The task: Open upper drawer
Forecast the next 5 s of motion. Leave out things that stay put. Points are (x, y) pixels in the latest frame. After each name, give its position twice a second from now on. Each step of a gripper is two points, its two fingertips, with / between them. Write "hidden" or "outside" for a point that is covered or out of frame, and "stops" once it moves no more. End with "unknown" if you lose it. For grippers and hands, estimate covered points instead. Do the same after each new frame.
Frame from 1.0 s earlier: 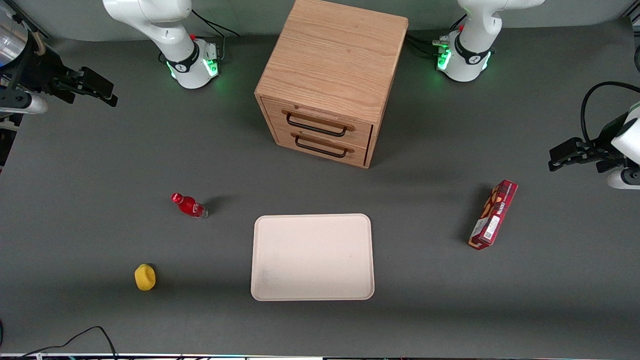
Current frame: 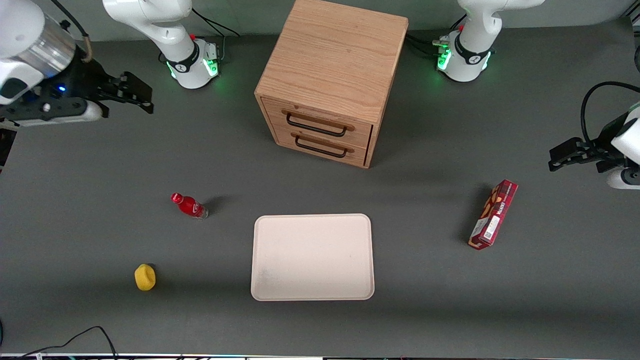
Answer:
wooden upper drawer with black handle: (327, 92) (327, 92) (327, 92) (327, 92) (327, 92) (327, 92) (327, 92) (322, 107) (318, 119) (314, 130) (310, 141)
gripper: (110, 114)/(151, 110) (189, 146)/(219, 115) (249, 164)/(260, 127) (291, 164)/(300, 132) (299, 154)/(309, 124) (303, 151)/(313, 122) (304, 156)/(314, 127) (298, 177)/(309, 149) (290, 186)/(302, 158) (284, 198)/(297, 171) (276, 214)/(290, 186)

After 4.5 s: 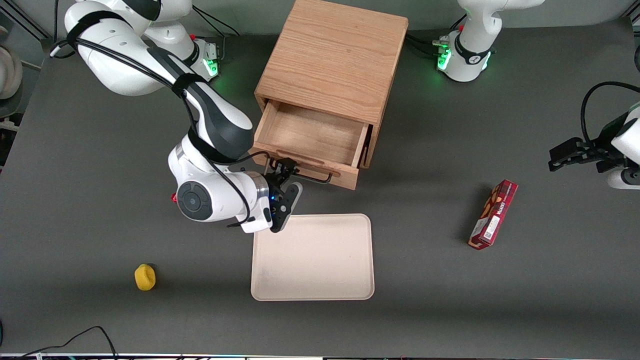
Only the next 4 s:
wooden upper drawer with black handle: (314, 130) (310, 141) (306, 152) (302, 163) stops
gripper: (284, 198)/(297, 171) (276, 214)/(290, 186) (263, 229)/(277, 200) (256, 239)/(269, 209) (249, 216)/(261, 181) (215, 157)/(240, 121) (102, 143)/(143, 124) (99, 126)/(138, 127) (77, 105)/(111, 112)

